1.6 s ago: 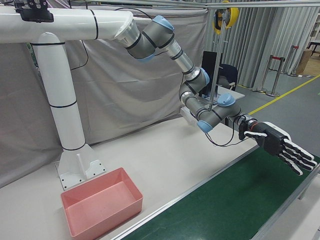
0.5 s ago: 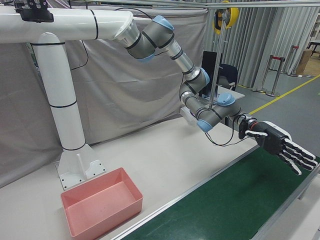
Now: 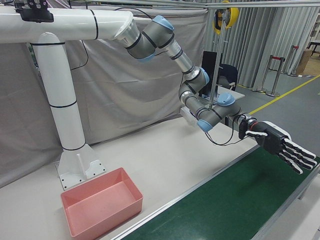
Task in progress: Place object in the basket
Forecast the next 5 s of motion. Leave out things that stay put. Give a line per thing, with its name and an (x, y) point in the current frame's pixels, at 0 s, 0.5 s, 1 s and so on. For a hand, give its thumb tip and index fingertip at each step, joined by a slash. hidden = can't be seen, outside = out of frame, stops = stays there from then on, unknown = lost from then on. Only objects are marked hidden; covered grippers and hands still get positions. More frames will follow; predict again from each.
yellow-capped drink bottle: hidden hidden hidden hidden hidden hidden (135, 239) (142, 238) (150, 237) (157, 235) (163, 232)
five-fingered robot hand: (246, 133)/(315, 157) (245, 132)/(313, 157) (245, 132)/(312, 156) (244, 132)/(311, 156) (244, 131)/(311, 155) (244, 131)/(311, 155) (244, 131)/(311, 155) (240, 133)/(308, 159) (236, 135)/(305, 163) (227, 143)/(297, 174) (217, 152)/(287, 187)

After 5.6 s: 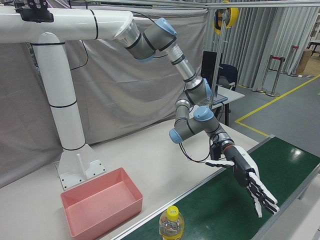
yellow-capped drink bottle: (171, 230) (177, 227) (183, 223) (189, 220) (192, 214) (195, 208) (183, 202) (152, 195) (120, 185) (92, 179) (89, 197)
five-fingered robot hand: (206, 163)/(277, 202) (189, 176)/(255, 218) (178, 183)/(243, 228) (174, 184)/(241, 232) (177, 191)/(223, 227) (179, 198)/(204, 221) (168, 199)/(179, 214) (135, 190)/(144, 207) (105, 178)/(108, 197) (78, 165)/(75, 188) (72, 160)/(73, 198)

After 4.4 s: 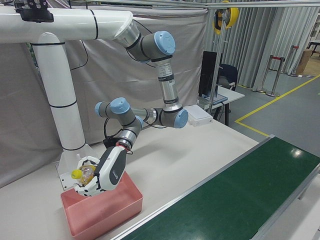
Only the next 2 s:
yellow-capped drink bottle: (92, 176) (89, 195) (87, 213) (103, 208) (112, 205)
five-fingered robot hand: (79, 166)/(75, 187) (73, 160)/(73, 197) (67, 155)/(71, 207) (68, 152)/(70, 205) (69, 151)/(70, 205)

